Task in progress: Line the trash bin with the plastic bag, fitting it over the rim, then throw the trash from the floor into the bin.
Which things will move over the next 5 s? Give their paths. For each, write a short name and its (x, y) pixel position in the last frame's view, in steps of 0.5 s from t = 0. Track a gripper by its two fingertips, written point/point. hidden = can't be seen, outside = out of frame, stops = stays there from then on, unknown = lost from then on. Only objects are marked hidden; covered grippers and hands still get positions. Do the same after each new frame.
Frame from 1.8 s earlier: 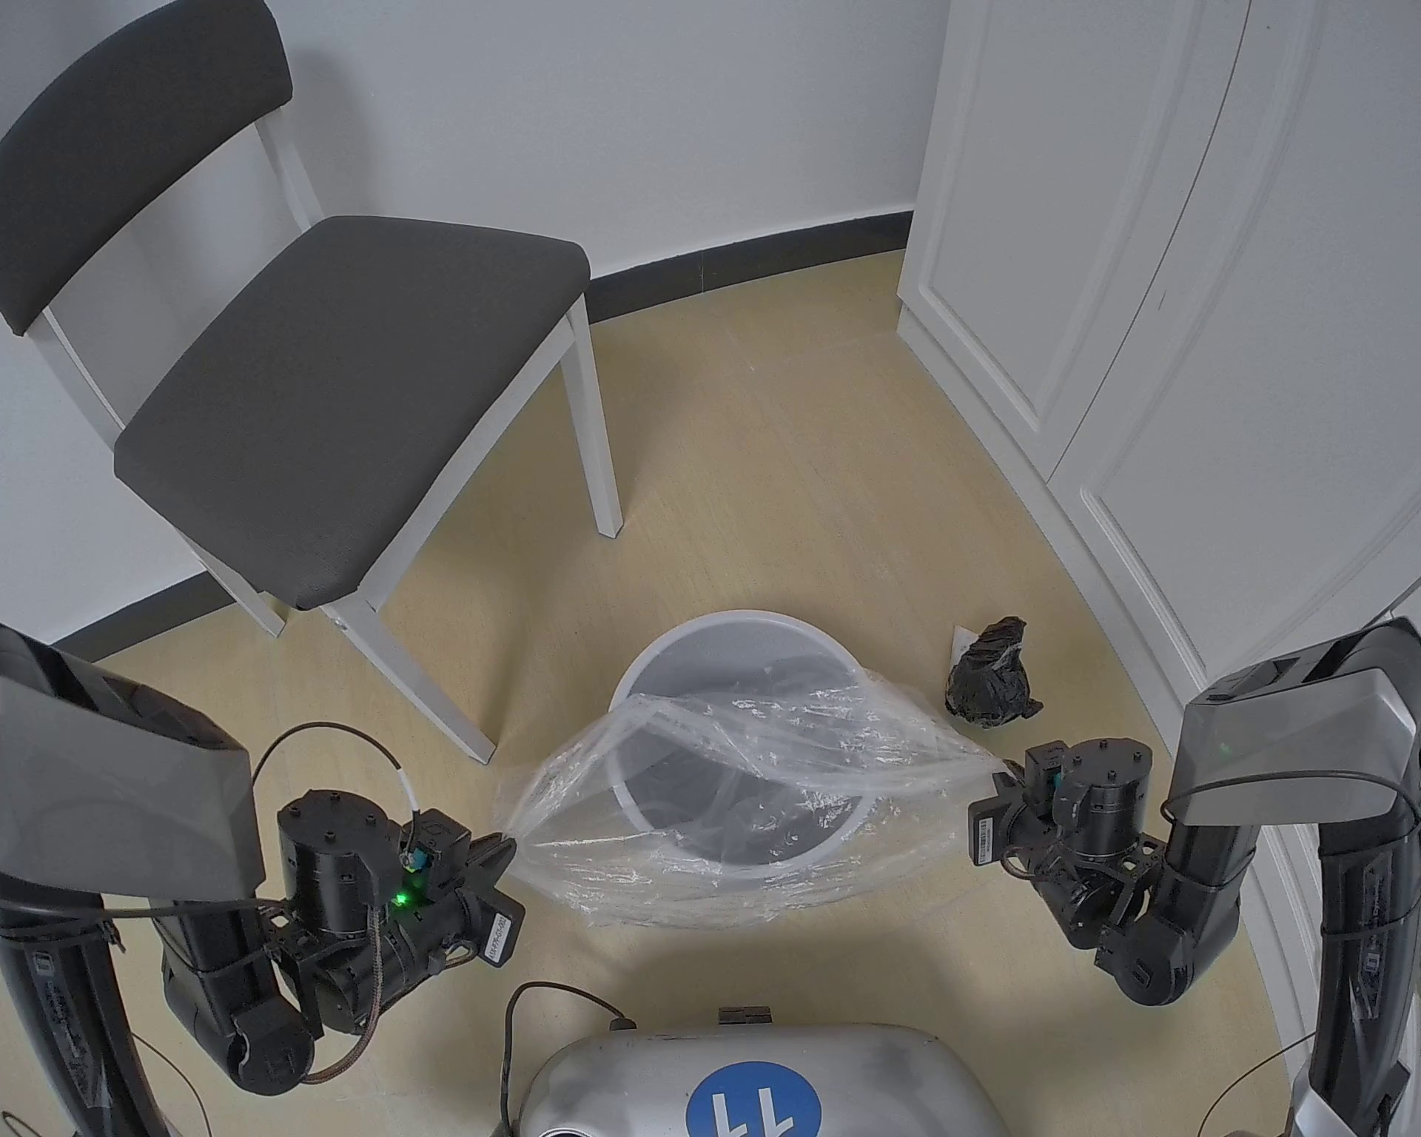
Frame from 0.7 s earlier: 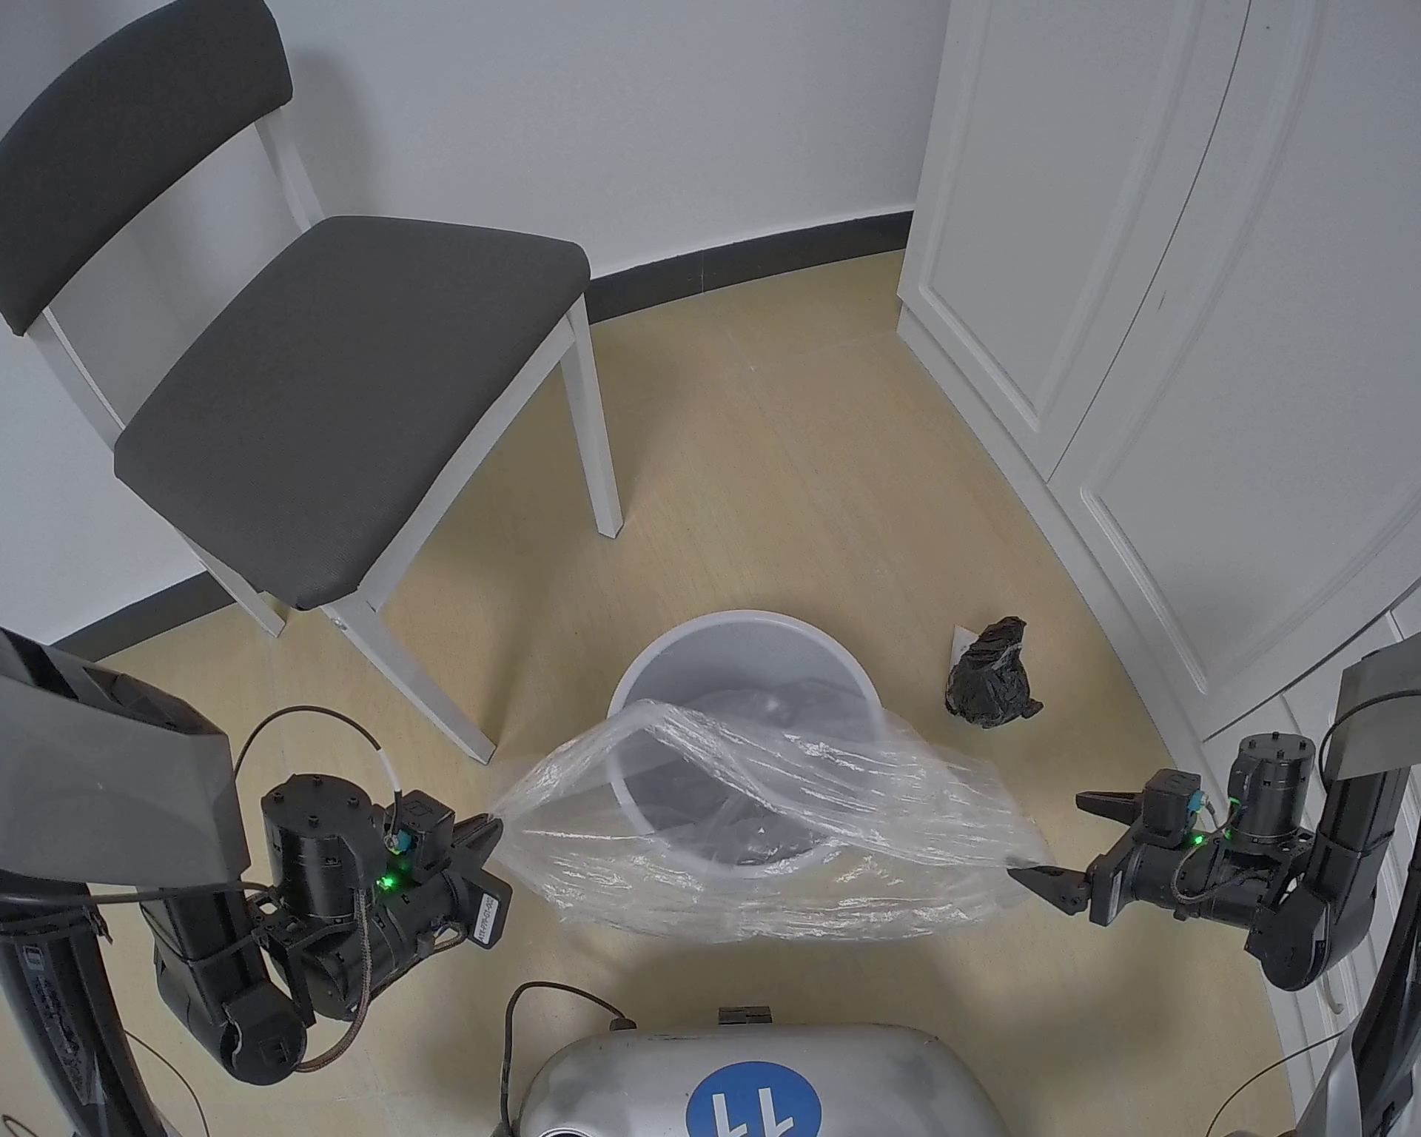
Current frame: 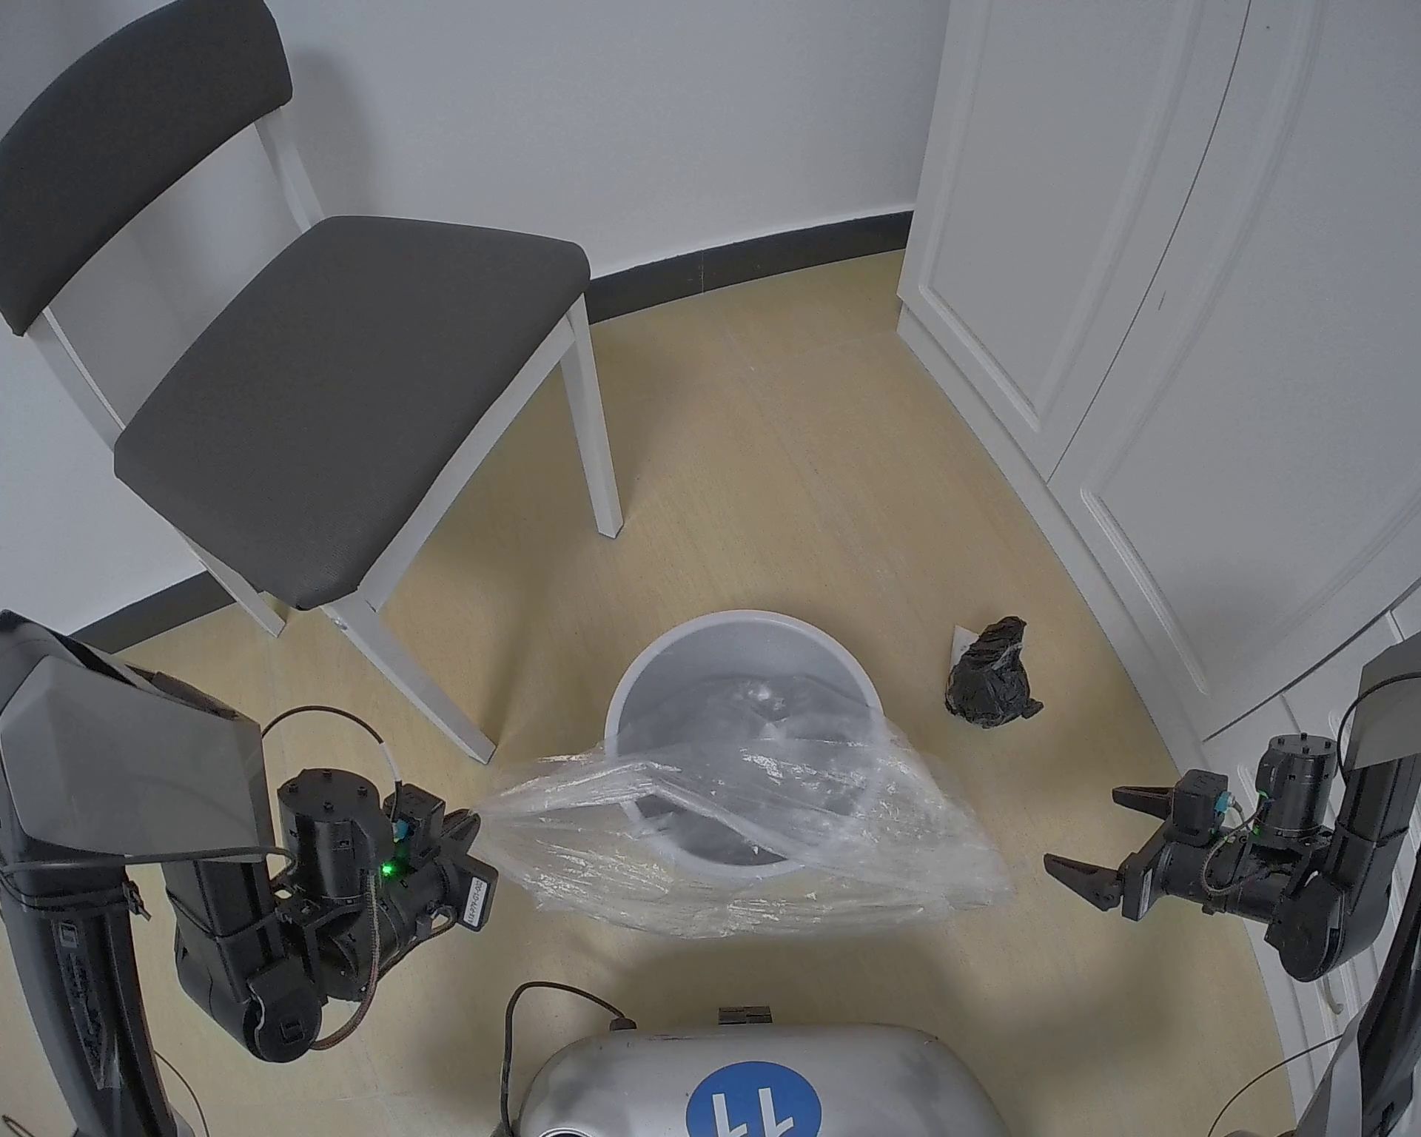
clear plastic bag: (748, 817) (748, 815) (747, 814) (746, 813) (745, 813) (744, 814) (742, 814) (735, 812) (737, 776) (742, 731) (745, 716)
robot's left gripper: (468, 823)/(473, 825) (469, 805)/(475, 808) (478, 789)/(484, 792) (473, 783)/(508, 801) (416, 773)/(534, 854) stops
robot's right gripper: (1050, 866)/(1114, 802) (1061, 795)/(1154, 743) (929, 668)/(1044, 574) (869, 769)/(978, 666) (842, 873)/(935, 764) (815, 907)/(901, 803) (802, 897)/(880, 812) (834, 807)/(839, 802) (813, 619)/(819, 617) (800, 531)/(806, 531) (792, 490)/(799, 491)

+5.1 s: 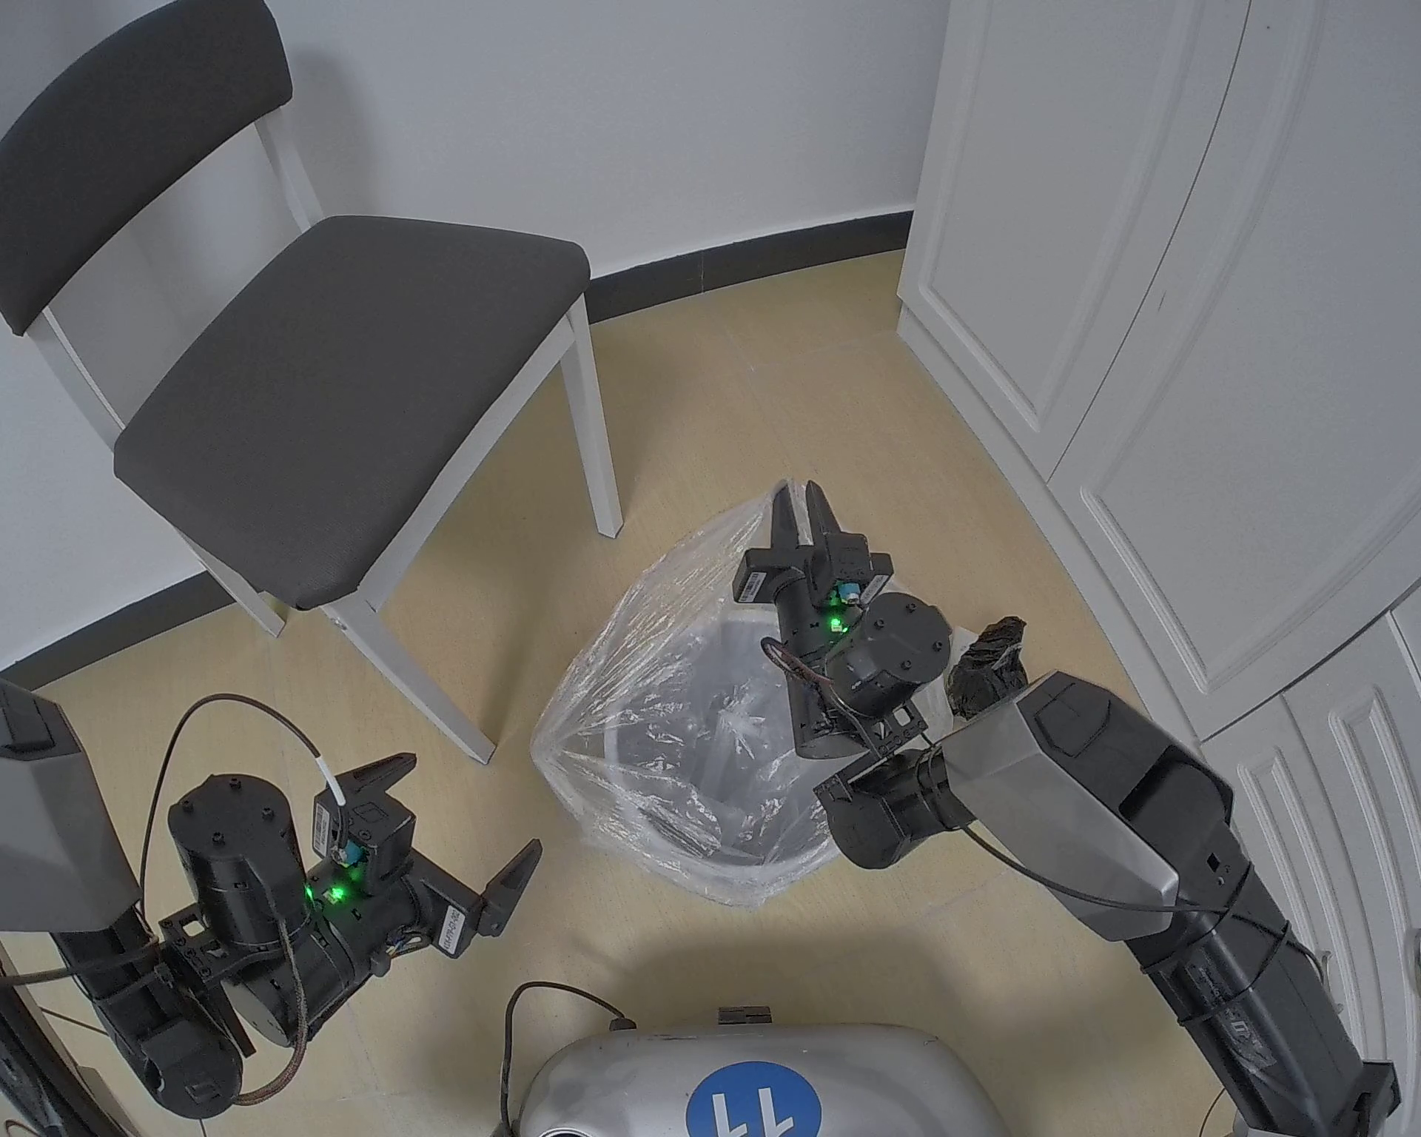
clear plastic bag: (746, 713) (744, 737) (744, 736) (744, 735) (746, 735) (746, 735) (746, 735) (743, 733) (740, 731) (738, 739) (737, 754)
robot's left gripper: (412, 767)/(531, 848) (422, 775)/(541, 859) (459, 806)/(578, 893) (493, 767)/(624, 804) (507, 763)/(635, 791) (479, 757)/(599, 779) (464, 751)/(580, 769) (442, 726)/(553, 732) (439, 723)/(546, 723) (447, 707)/(552, 697) (440, 742)/(544, 743)
robot's right gripper: (784, 488)/(809, 489) (733, 571)/(846, 562) (832, 684)/(945, 631) (927, 682)/(1032, 628) (888, 698)/(994, 678) (875, 643)/(980, 634) (896, 624)/(998, 619) (870, 602)/(969, 603) (860, 600)/(956, 605) (873, 616)/(964, 622) (877, 653)/(965, 656)

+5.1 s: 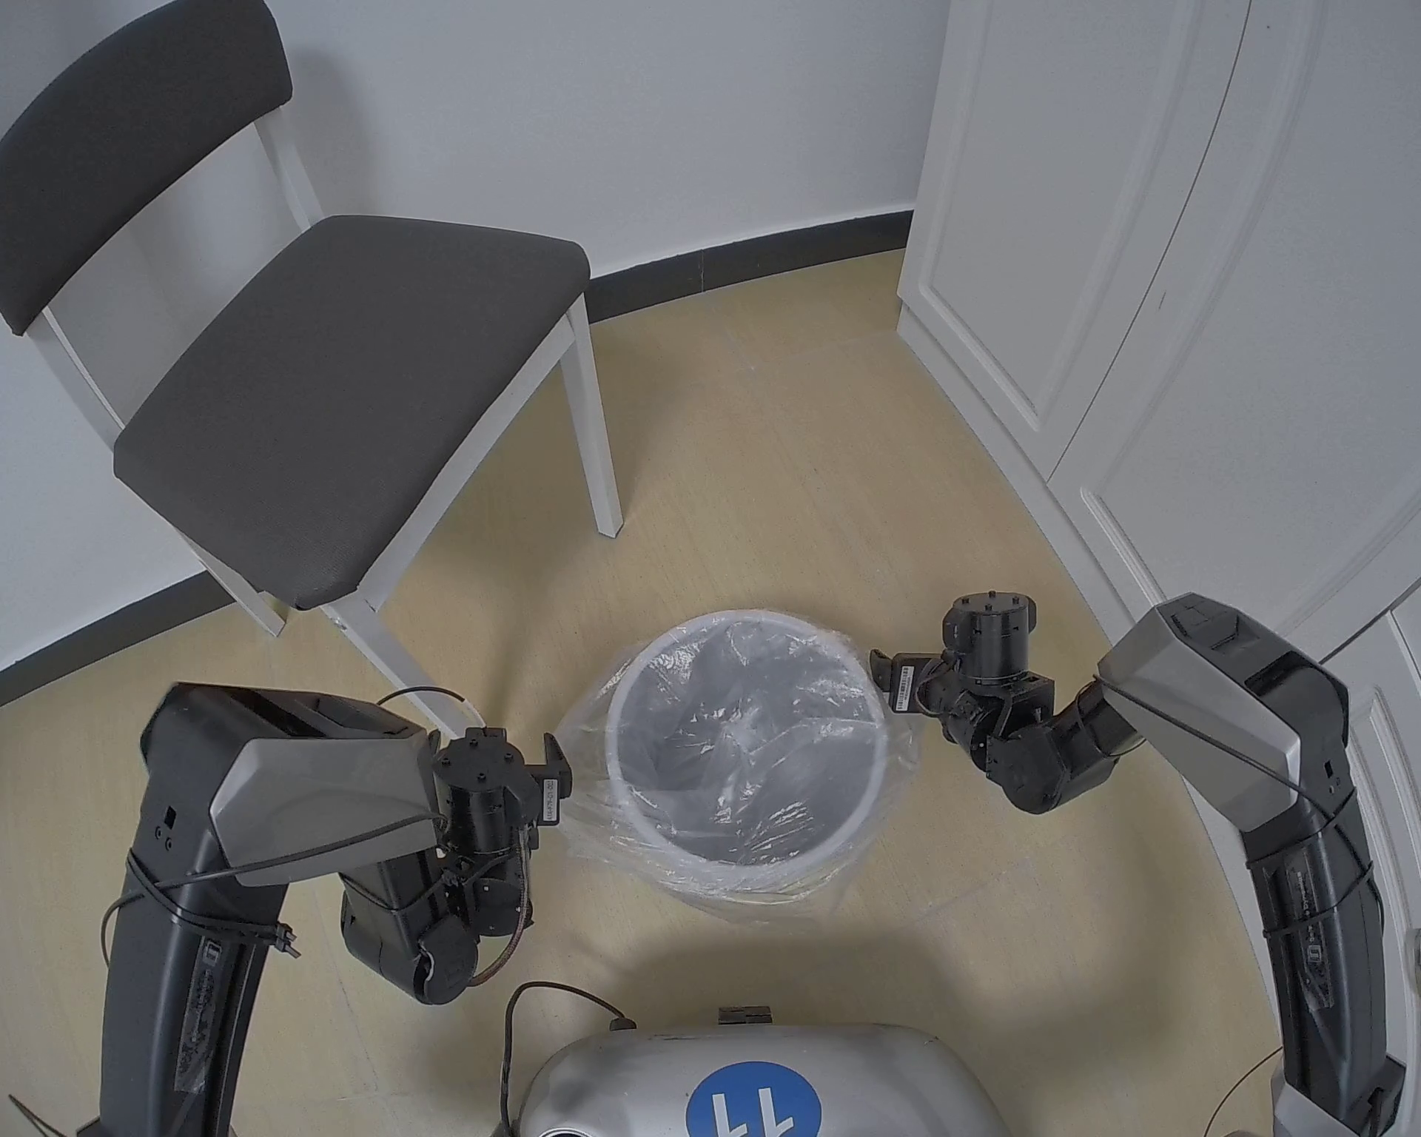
robot's left gripper: (439, 741)/(544, 743) (421, 727)/(539, 741) (423, 737)/(543, 757) (439, 743)/(561, 765) (466, 761)/(587, 781) (473, 803)/(578, 814) (477, 819)/(579, 830) (477, 821)/(580, 831) (476, 819)/(578, 829) (477, 838)/(582, 860) (487, 834)/(606, 874)
robot's right gripper: (880, 655)/(968, 656) (905, 680)/(998, 659) (927, 736)/(1009, 699) (890, 789)/(968, 756) (946, 761)/(1024, 717) (977, 673)/(1057, 643) (914, 688)/(994, 677) (879, 765)/(958, 751) (891, 762)/(969, 752) (920, 725)/(1001, 712) (980, 645)/(1066, 659)

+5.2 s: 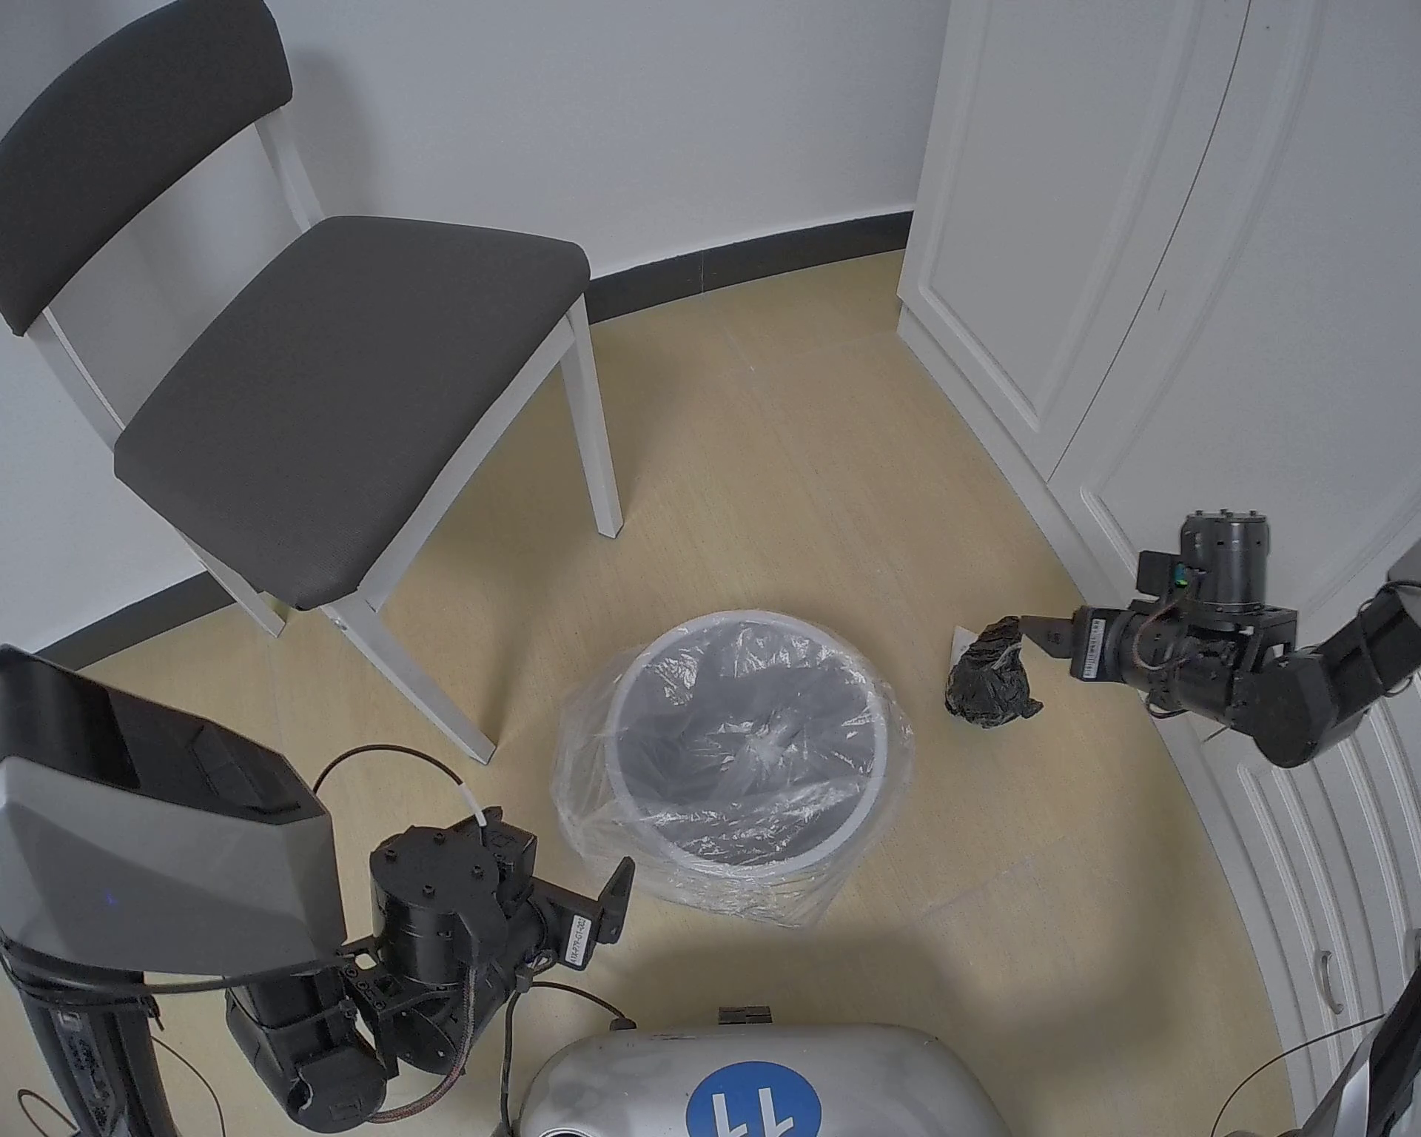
robot's left gripper: (498, 819)/(622, 866) (571, 718)/(694, 779) (643, 719)/(765, 761) (645, 715)/(757, 749) (633, 761)/(737, 802) (654, 829)/(763, 881) (646, 789)/(761, 834) (609, 736)/(708, 787) (572, 733)/(667, 785) (584, 697)/(677, 757) (650, 659)/(741, 717)
robot's right gripper: (1030, 623)/(1116, 628) (1161, 628)/(1241, 587) (1221, 666)/(1304, 589) (1235, 681)/(1321, 591) (1237, 690)/(1323, 593) (1251, 698)/(1339, 594) (1262, 693)/(1350, 589) (1282, 677)/(1370, 577) (1303, 665)/(1390, 566) (1320, 643)/(1405, 555) (1339, 614)/(1420, 541)

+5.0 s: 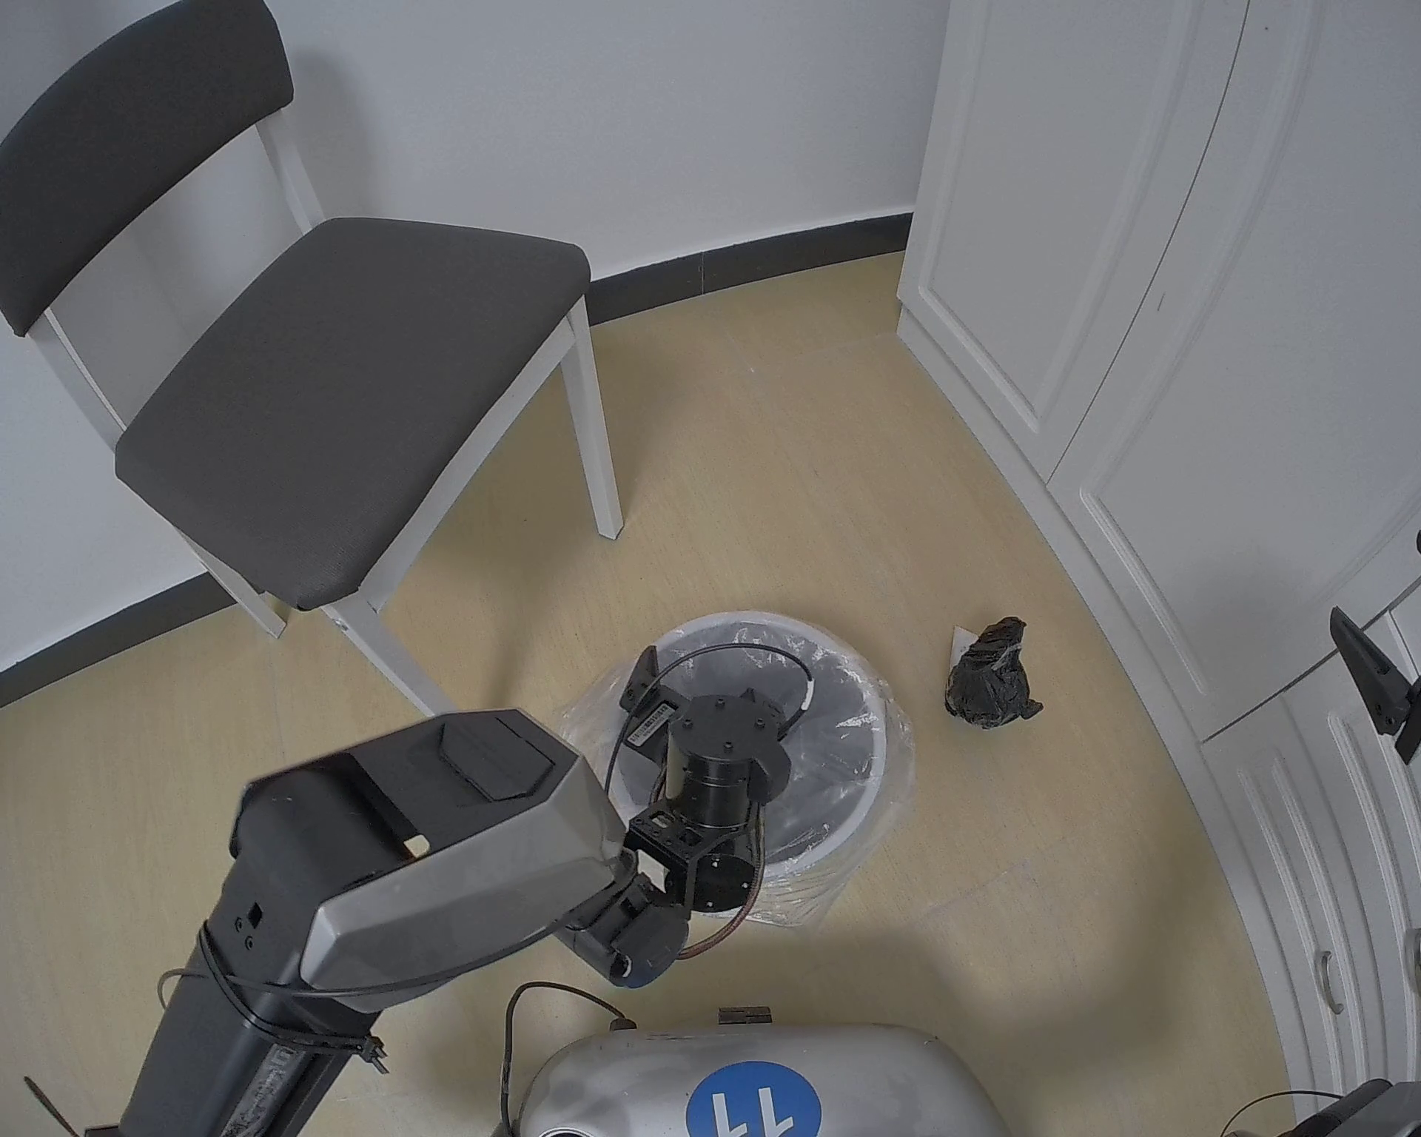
robot's left gripper: (650, 659)/(741, 717) (699, 702)/(780, 759) (725, 713)/(811, 771) (641, 696)/(747, 740) (513, 709)/(642, 738) (414, 721)/(547, 744) (382, 745)/(506, 772) (378, 761)/(498, 789) (380, 762)/(499, 790) (383, 767)/(501, 795) (393, 785)/(509, 816)
robot's right gripper: (1339, 614)/(1420, 541) (1337, 623)/(1418, 546) (1333, 631)/(1415, 551) (1331, 633)/(1413, 552) (1317, 636)/(1400, 552) (1201, 556)/(1307, 531) (970, 593)/(1084, 579) (966, 707)/(1061, 687) (936, 777)/(1025, 754) (889, 761)/(976, 757) (868, 759)/(953, 757)

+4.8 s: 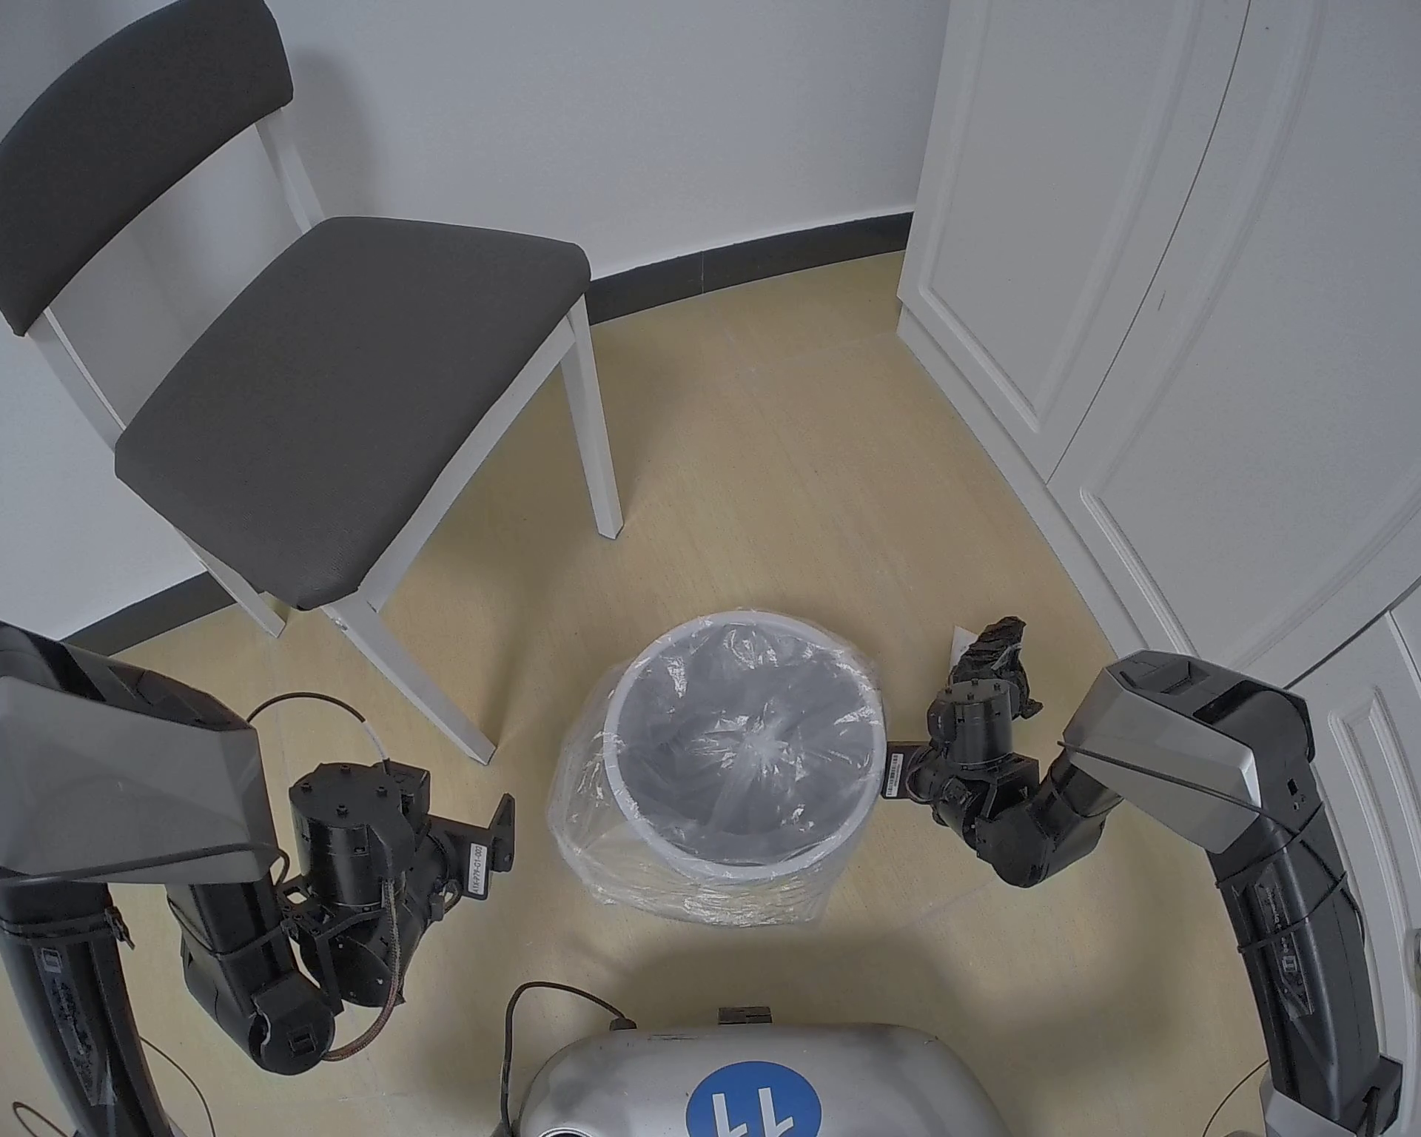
robot's left gripper: (387, 775)/(504, 805) (406, 800)/(520, 829) (460, 812)/(569, 818) (484, 802)/(590, 800) (503, 839)/(605, 841) stops
robot's right gripper: (868, 745)/(953, 744) (890, 775)/(976, 762) (983, 698)/(1071, 681) (1011, 664)/(1099, 650) (1006, 680)/(1094, 661) (958, 773)/(1044, 730) (870, 877)/(949, 811) (839, 870)/(918, 811) (876, 815)/(956, 768) (916, 749)/(999, 715) (913, 672)/(1002, 654)

